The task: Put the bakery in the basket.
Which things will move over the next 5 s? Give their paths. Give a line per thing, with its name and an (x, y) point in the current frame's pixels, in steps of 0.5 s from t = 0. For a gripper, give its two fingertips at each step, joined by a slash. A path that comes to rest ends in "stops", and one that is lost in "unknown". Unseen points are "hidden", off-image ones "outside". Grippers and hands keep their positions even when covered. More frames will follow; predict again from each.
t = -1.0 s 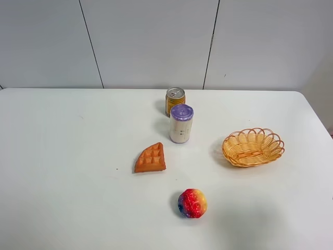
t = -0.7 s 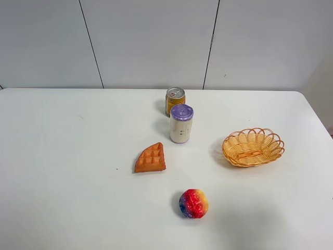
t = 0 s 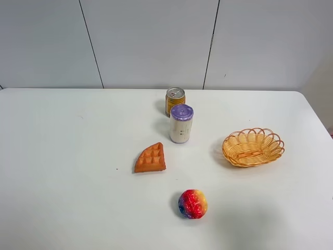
brown waffle wedge: (151, 159) (151, 159) (151, 159) (151, 159) (151, 159) (151, 159) (151, 159) (151, 159) (152, 159) (152, 160) (143, 160)
black robot gripper: outside outside (163, 145)/(182, 138) (143, 149)/(174, 140) (121, 152)/(165, 143) (128, 156)/(171, 148) (133, 161)/(173, 157) (133, 163)/(169, 162) (140, 163)/(165, 163) (142, 164)/(165, 163) (149, 156)/(155, 159)

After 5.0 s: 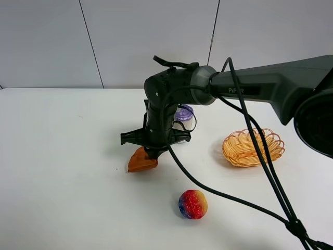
brown waffle wedge: (143, 160) (144, 158) (144, 113) (190, 91) (256, 135) (275, 148) (258, 151) (252, 148) (253, 153) (249, 152) (247, 151)
black robot gripper: (149, 156)/(155, 159) (150, 154)/(155, 157) (154, 109)/(157, 113) (202, 88)/(206, 92) (269, 134)/(272, 138) (287, 147)/(290, 152) (268, 150)/(272, 154) (262, 146)/(265, 150) (262, 150)/(266, 155) (252, 149)/(281, 152) outside

